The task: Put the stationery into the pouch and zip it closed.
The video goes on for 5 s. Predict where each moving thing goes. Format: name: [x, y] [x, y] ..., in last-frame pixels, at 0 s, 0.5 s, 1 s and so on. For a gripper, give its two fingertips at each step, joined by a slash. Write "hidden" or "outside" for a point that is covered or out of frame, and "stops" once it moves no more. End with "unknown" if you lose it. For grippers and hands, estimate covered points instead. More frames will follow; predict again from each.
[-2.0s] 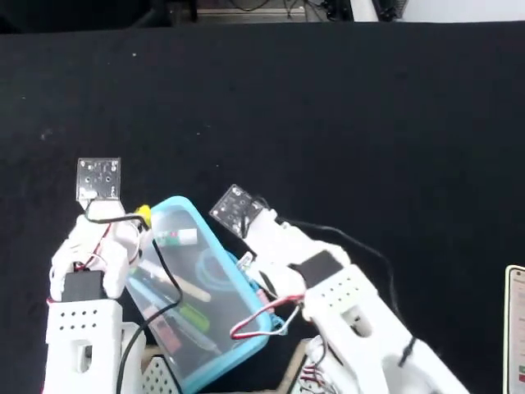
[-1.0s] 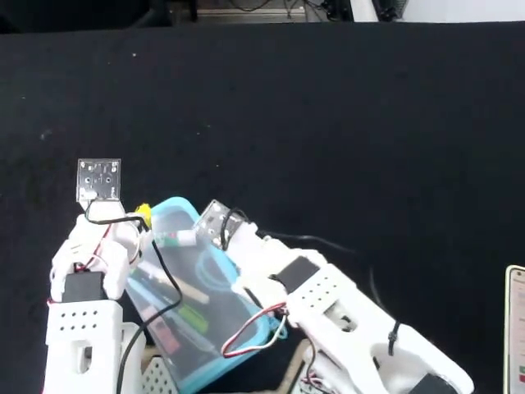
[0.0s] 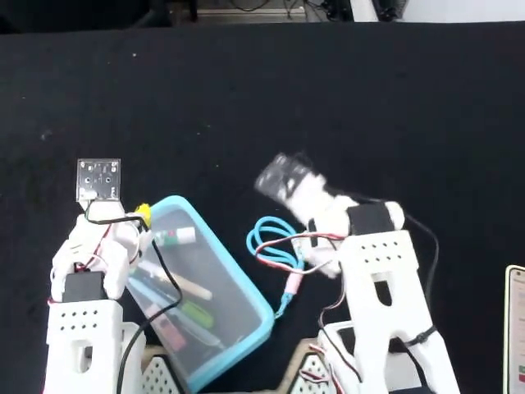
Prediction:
blue-edged mesh zipper pouch: [197, 293] [197, 293] [197, 293] [193, 288] [174, 265] [156, 237] [161, 209] [168, 191] [167, 201] [163, 205] [174, 220]
left gripper: [105, 212]/[145, 204] [95, 212]/[135, 204] [95, 212]/[135, 204] [96, 212]/[135, 205] [98, 216]/[137, 209] [92, 207]/[131, 200] [85, 200]/[125, 192] [79, 193]/[119, 189] [71, 182]/[106, 193] [24, 160]/[61, 150] [97, 181]/[136, 188]
right gripper: [305, 253]/[323, 230] [301, 293]/[300, 267] [287, 299]/[282, 278] [274, 286]/[273, 277] [258, 253]/[261, 245] [233, 202]/[237, 192] [210, 155]/[217, 141] [176, 136]/[184, 114] [163, 150]/[170, 127] [168, 153]/[176, 127] [179, 167]/[185, 141]

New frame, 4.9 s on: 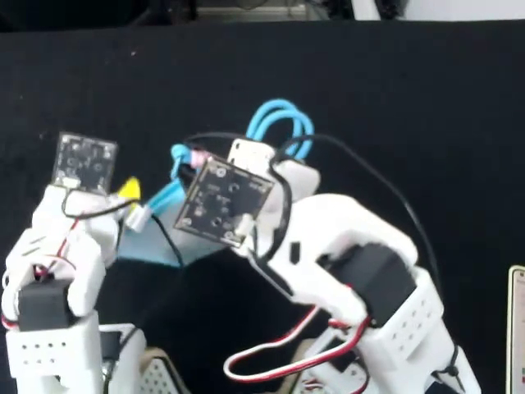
blue-edged mesh zipper pouch: [174, 220] [173, 220] [181, 220] [181, 222] [183, 217] [191, 198] [187, 202] [183, 206] [185, 208] [190, 210] [197, 212]
left gripper: [94, 174]/[134, 177] [107, 209]/[144, 231] [78, 226]/[130, 235] [140, 239]/[184, 263] [173, 218]/[216, 241] [191, 219]/[203, 228] [185, 221]/[195, 229] [178, 223]/[187, 230] [178, 223]/[186, 230] [180, 223]/[188, 231] [184, 224]/[193, 232]
right gripper: [179, 167]/[185, 141] [178, 167]/[185, 142] [178, 167]/[185, 142] [178, 167]/[184, 142] [178, 167]/[184, 142] [185, 167]/[191, 145] [211, 162]/[218, 146] [238, 156]/[245, 147] [242, 192]/[258, 170] [239, 226]/[263, 188] [227, 209]/[251, 167]

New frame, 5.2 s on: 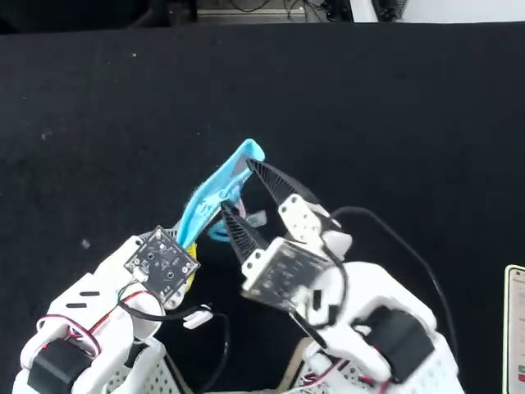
right gripper: [221, 202]/[246, 159] [216, 203]/[233, 160] [222, 207]/[234, 163] [228, 214]/[236, 178] [232, 219]/[238, 188] [231, 218]/[241, 181] [236, 211]/[241, 191] [249, 176]/[255, 168] [247, 208]/[260, 182] [244, 230]/[262, 191] [236, 214]/[253, 180]

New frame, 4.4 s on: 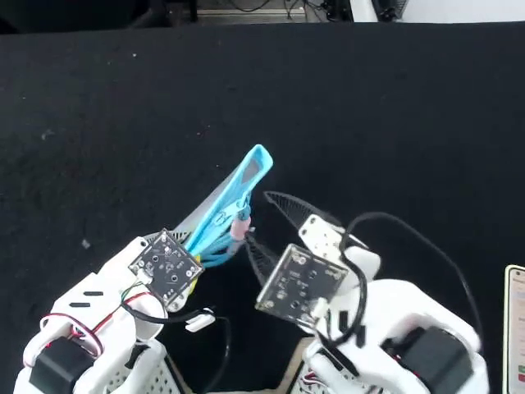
right gripper: [245, 233]/[263, 193] [237, 217]/[255, 182] [230, 202]/[246, 171] [238, 196]/[255, 167] [235, 196]/[252, 167] [230, 195]/[243, 164] [227, 201]/[232, 180] [236, 191]/[242, 177] [244, 184]/[252, 168] [252, 182]/[260, 165] [259, 182]/[266, 166]

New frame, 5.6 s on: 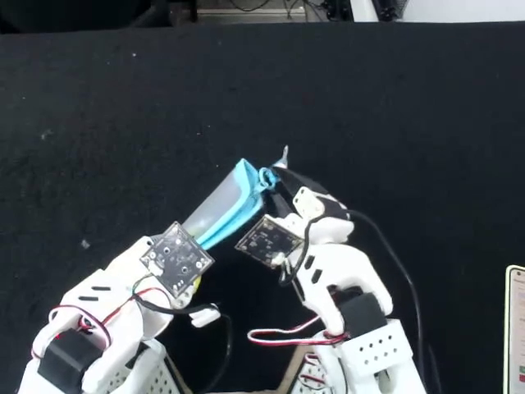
blue-edged mesh zipper pouch: [211, 217] [213, 218] [215, 218] [215, 218] [215, 218] [203, 216] [175, 199] [119, 154] [141, 156] [182, 204] [187, 216]
left gripper: [199, 229]/[206, 236] [201, 229]/[208, 236] [203, 229]/[210, 236] [203, 229]/[210, 236] [203, 229]/[210, 236] [192, 226]/[200, 233] [170, 209]/[180, 216] [116, 169]/[130, 175] [144, 159]/[160, 166] [188, 209]/[217, 215] [151, 262]/[176, 253]
right gripper: [267, 182]/[273, 167] [267, 176]/[274, 163] [268, 171]/[275, 159] [266, 176]/[273, 165] [265, 181]/[271, 171] [275, 181]/[299, 152] [323, 166]/[361, 152] [325, 193]/[363, 185] [312, 202]/[349, 194] stops

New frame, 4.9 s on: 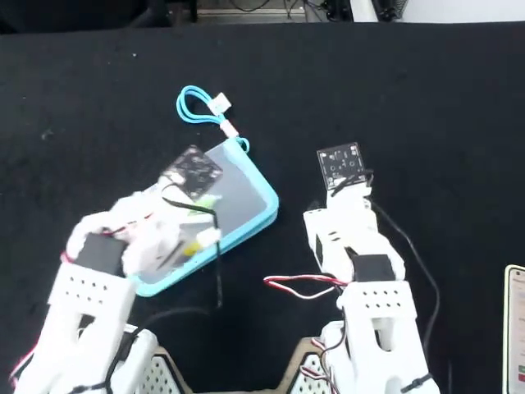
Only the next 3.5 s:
blue-edged mesh zipper pouch: [187, 216] [187, 216] [187, 216] [187, 216] [187, 216] [193, 211] [201, 204] [201, 204]
left gripper: [160, 264]/[185, 253] [116, 253]/[136, 253] [103, 261]/[120, 263] [101, 263]/[117, 265] [98, 264]/[115, 266] [106, 264]/[120, 265] [125, 262]/[139, 265] [97, 268]/[112, 268]
right gripper: [312, 202]/[349, 194] [312, 205]/[347, 197] [348, 230]/[367, 227] [354, 247]/[368, 246] [353, 263]/[364, 263] stops

